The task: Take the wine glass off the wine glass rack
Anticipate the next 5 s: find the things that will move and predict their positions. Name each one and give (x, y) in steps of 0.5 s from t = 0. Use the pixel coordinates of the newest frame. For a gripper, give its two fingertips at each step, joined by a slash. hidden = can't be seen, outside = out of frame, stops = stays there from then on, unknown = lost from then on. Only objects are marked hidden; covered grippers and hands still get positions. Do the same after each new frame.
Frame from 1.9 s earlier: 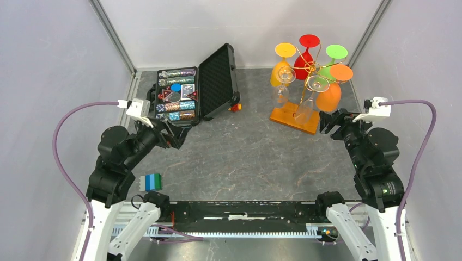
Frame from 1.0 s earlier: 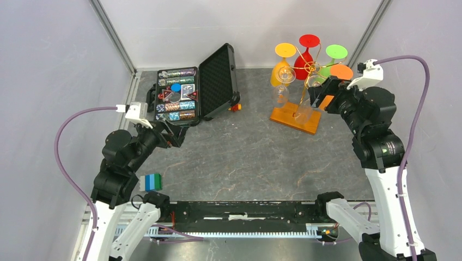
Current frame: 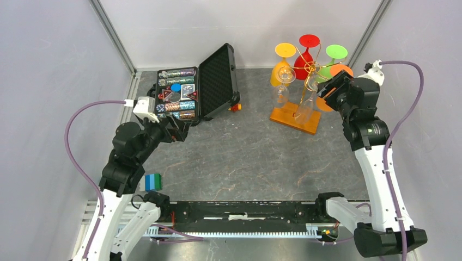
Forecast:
clear champagne flute: (309, 102) (308, 104) (309, 102) (309, 101) (309, 102) (312, 100) (313, 97) (310, 95) (303, 95) (295, 96) (296, 95)
orange wine glass: (334, 89) (333, 89) (332, 89) (332, 89) (332, 89) (332, 88) (333, 88) (331, 90) (324, 95) stops
clear wine glass: (282, 87) (282, 87) (282, 87) (282, 87) (282, 87) (282, 87) (282, 87) (282, 86) (277, 84) stops
robot's left gripper: (170, 118)/(190, 119) (165, 118)/(186, 117) (164, 118)/(185, 116) (162, 118)/(183, 116) (160, 117)/(181, 115) stops
robot's right gripper: (321, 84)/(334, 93) (328, 83)/(335, 91) (319, 81)/(323, 88) (324, 83)/(327, 87) (325, 83)/(326, 86) (327, 84)/(327, 84) (324, 83)/(324, 83) (319, 78)/(319, 78) (312, 80)/(312, 80) (305, 81)/(305, 81) (302, 79)/(302, 79)

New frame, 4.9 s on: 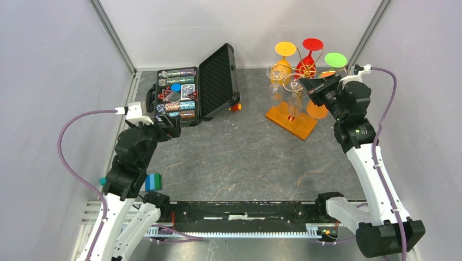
clear champagne flute: (294, 95) (304, 93) (299, 106) (292, 118) (286, 122) (283, 122) (282, 121) (278, 116) (253, 103) (239, 96) (238, 94)
robot's left gripper: (158, 118)/(179, 115) (158, 118)/(179, 115) (176, 117)/(195, 120) (219, 122)/(228, 137) (269, 127)/(272, 140) (284, 122)/(284, 125) (285, 123)/(286, 127) (285, 120)/(285, 120) (248, 84)/(248, 84) (224, 75)/(224, 75) (217, 73)/(217, 73)
robot's right gripper: (301, 80)/(301, 80) (314, 77)/(314, 77) (321, 86)/(321, 86) (302, 110)/(302, 110) (292, 113)/(292, 113) (291, 113)/(291, 113) (289, 113)/(289, 113) (290, 106)/(289, 114) (294, 109)/(296, 108) (264, 117)/(266, 115) (262, 110)/(262, 108)

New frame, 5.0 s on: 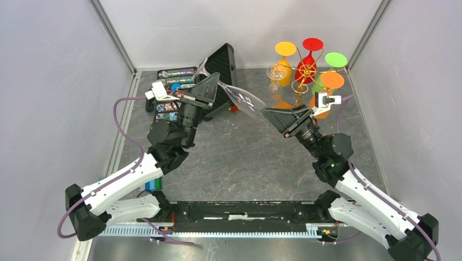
clear champagne flute: (238, 94) (238, 95) (238, 97) (246, 104) (264, 118) (282, 131) (299, 140) (308, 145) stops
robot's left gripper: (217, 72)/(217, 72) (219, 75)/(219, 75) (213, 82)/(217, 79) (204, 109)/(218, 109) (186, 121)/(207, 123) (198, 126)/(219, 132) (198, 128)/(219, 134) (196, 127)/(217, 133) (193, 127)/(214, 132) stops
robot's right gripper: (262, 110)/(262, 108) (257, 108)/(257, 107) (253, 105)/(253, 105) (252, 116)/(252, 116) (269, 123)/(269, 123) (281, 141)/(281, 141) (294, 148)/(294, 148) (308, 149)/(308, 149) (306, 142)/(315, 140) (306, 101)/(326, 98) (316, 56)/(346, 56)

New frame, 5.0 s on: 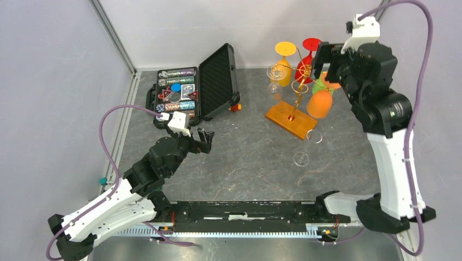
orange wine glass: (324, 95) (324, 95) (324, 95) (325, 95) (328, 92) (328, 92) (325, 95) (325, 89) (338, 87) (356, 77) (347, 63)
robot's left gripper: (191, 127)/(212, 131) (194, 127)/(215, 133) (195, 127)/(216, 133) (195, 126)/(216, 132) (195, 126)/(216, 131) (195, 126)/(216, 131) (195, 126)/(216, 131) (195, 126)/(216, 131) (195, 126)/(216, 131) (196, 126)/(216, 132) (221, 128)/(238, 137)
robot's right gripper: (315, 59)/(345, 59) (345, 68)/(365, 76) (338, 74)/(346, 81) (338, 76)/(342, 81) (339, 76)/(339, 76) (341, 77)/(341, 77) (339, 80)/(339, 80) (334, 75)/(334, 75) (350, 71)/(350, 71) (376, 66)/(376, 66) (368, 50)/(368, 50)

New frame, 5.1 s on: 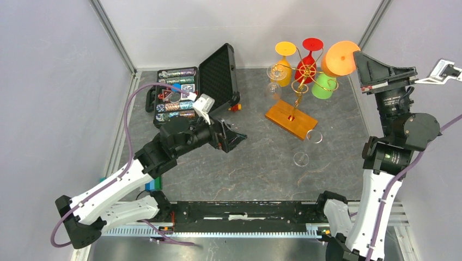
orange wine glass: (340, 59) (313, 73) (295, 90) (290, 93) (285, 95) (278, 95) (261, 112) (248, 138) (267, 155) (273, 154) (274, 155)
robot's left gripper: (231, 126)/(246, 135) (250, 96)/(258, 100) (265, 91)/(268, 91) (269, 93)/(268, 92) (266, 95)/(266, 95) (262, 97)/(262, 97) (231, 97)/(231, 97) (243, 142)/(243, 142) (270, 164)/(270, 164) (276, 162)/(276, 162) (278, 155)/(284, 162)
robot's right gripper: (359, 51)/(359, 51) (342, 66)/(342, 66) (325, 78)/(325, 78) (327, 81)/(327, 81) (325, 82)/(325, 82) (322, 79)/(313, 82) (321, 68)/(318, 71) (323, 72)/(327, 75) (342, 80)/(351, 87) (357, 86)/(370, 95) (354, 86)/(366, 94)

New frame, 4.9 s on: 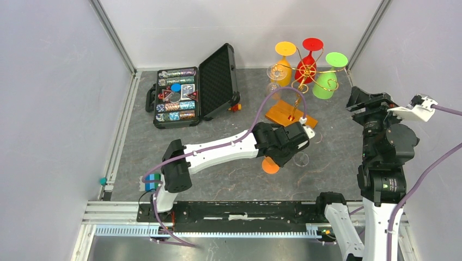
robot's left gripper: (279, 156)/(283, 162) (269, 132)/(283, 146) (236, 85)/(253, 85) (263, 78)/(270, 74) (271, 72)/(273, 70) (272, 72)/(272, 71) (269, 73)/(272, 71) (270, 70)/(270, 70) (271, 71)/(271, 71) (272, 68)/(272, 68) (274, 58)/(274, 58)
robot's right gripper: (356, 86)/(368, 95) (345, 85)/(357, 92) (331, 86)/(343, 92) (329, 87)/(340, 92) (325, 90)/(335, 95) stops

